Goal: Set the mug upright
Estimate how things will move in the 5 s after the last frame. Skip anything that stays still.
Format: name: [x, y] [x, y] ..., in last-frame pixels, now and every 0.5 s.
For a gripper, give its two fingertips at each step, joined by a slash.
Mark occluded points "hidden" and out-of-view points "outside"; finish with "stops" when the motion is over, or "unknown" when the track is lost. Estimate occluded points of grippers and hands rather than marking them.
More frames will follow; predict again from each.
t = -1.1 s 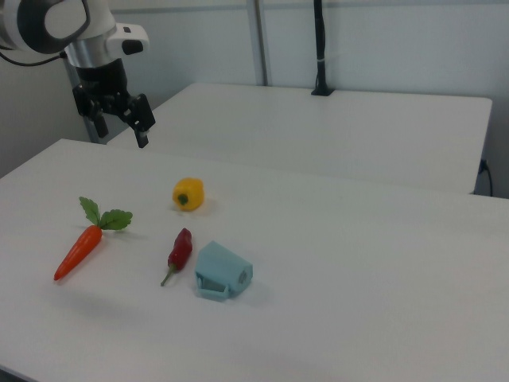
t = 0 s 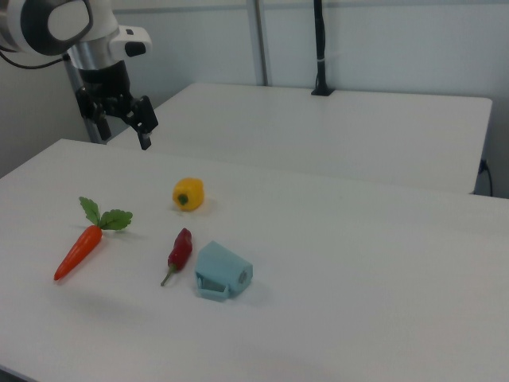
light blue mug: [223, 271] [223, 271] [223, 271] [223, 271] [223, 271] [223, 271] [224, 271] [227, 274] [226, 272] [212, 259] [190, 239]
gripper: [147, 147]/[110, 139] [155, 154]/[119, 149] [183, 161]/[149, 164] [207, 188]/[180, 194] [212, 223]/[188, 232] [224, 244]/[201, 255] [241, 257]/[217, 269] [246, 262]/[228, 273] [245, 263]/[240, 266] [243, 268]/[240, 269] [228, 255]/[224, 256]

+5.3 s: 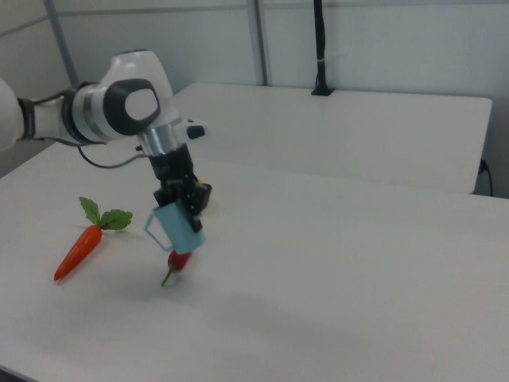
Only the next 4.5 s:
light blue mug: [177, 228] [116, 209] [122, 227] [129, 242] [133, 242] [136, 241] stops
gripper: [199, 230]/[195, 230] [141, 212]/[136, 211] [137, 227]/[132, 227] [152, 243]/[147, 243] [158, 242]/[151, 242] [170, 235]/[135, 236] [154, 181]/[114, 174] [134, 144]/[96, 130] [156, 140]/[120, 129] unknown

